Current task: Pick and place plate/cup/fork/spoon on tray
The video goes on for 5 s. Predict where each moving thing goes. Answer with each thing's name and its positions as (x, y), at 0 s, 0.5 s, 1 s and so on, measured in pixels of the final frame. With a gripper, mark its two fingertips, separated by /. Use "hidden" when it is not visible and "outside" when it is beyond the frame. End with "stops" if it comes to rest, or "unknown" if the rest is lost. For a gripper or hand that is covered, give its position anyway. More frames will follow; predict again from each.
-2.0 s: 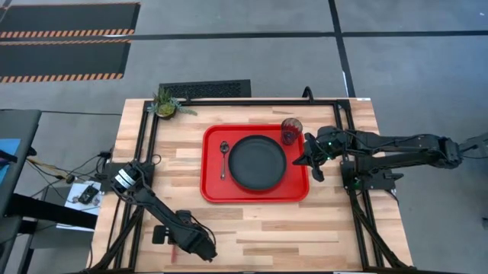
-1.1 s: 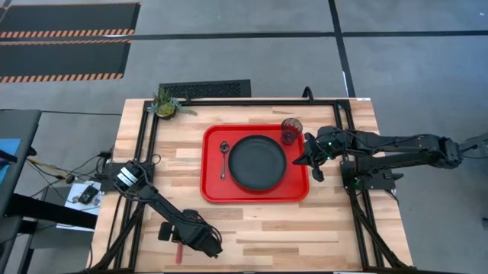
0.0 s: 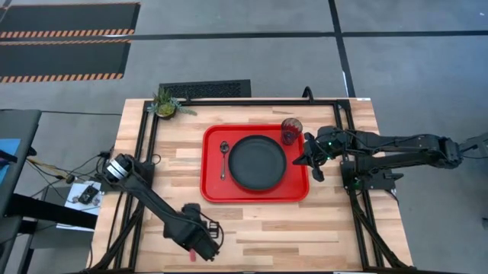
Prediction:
fork with pink handle: (190, 236) (190, 236) (191, 236) (191, 236) (191, 236) (199, 213) (208, 163) (212, 155) (213, 158) stops
robot's left gripper: (193, 229)/(199, 229) (195, 231)/(195, 231) (187, 235)/(195, 236) (190, 234)/(197, 234) (193, 234)/(194, 234) (203, 223)/(204, 223) (210, 166)/(210, 166) (214, 151)/(215, 151) (215, 156)/(215, 156) stops

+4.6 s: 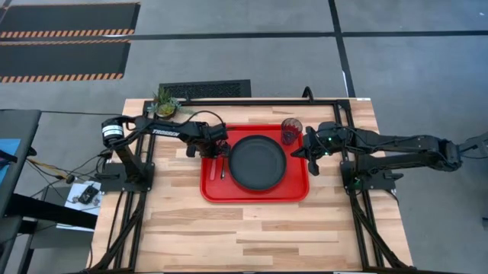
robot's left gripper: (215, 158)/(215, 158) (214, 158)/(215, 158) (214, 157)/(215, 157) (213, 157)/(216, 157) (214, 156)/(217, 156) (212, 155)/(215, 156) (211, 155)/(215, 156) (206, 147)/(211, 149) (217, 146)/(217, 146) (198, 151)/(198, 151) (191, 149)/(191, 149)
robot's right gripper: (291, 155)/(291, 155) (291, 155)/(291, 155) (291, 155)/(291, 155) (291, 155)/(291, 155) (291, 155)/(291, 155) (291, 155)/(291, 155) (291, 155)/(291, 155) (291, 155)/(291, 155) (294, 152)/(294, 152) (290, 147)/(290, 147) (301, 147)/(301, 147)

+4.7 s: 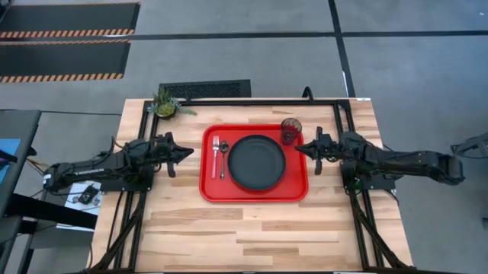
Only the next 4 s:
robot's right gripper: (294, 148)/(294, 148) (305, 148)/(305, 148) (306, 143)/(306, 142) stops

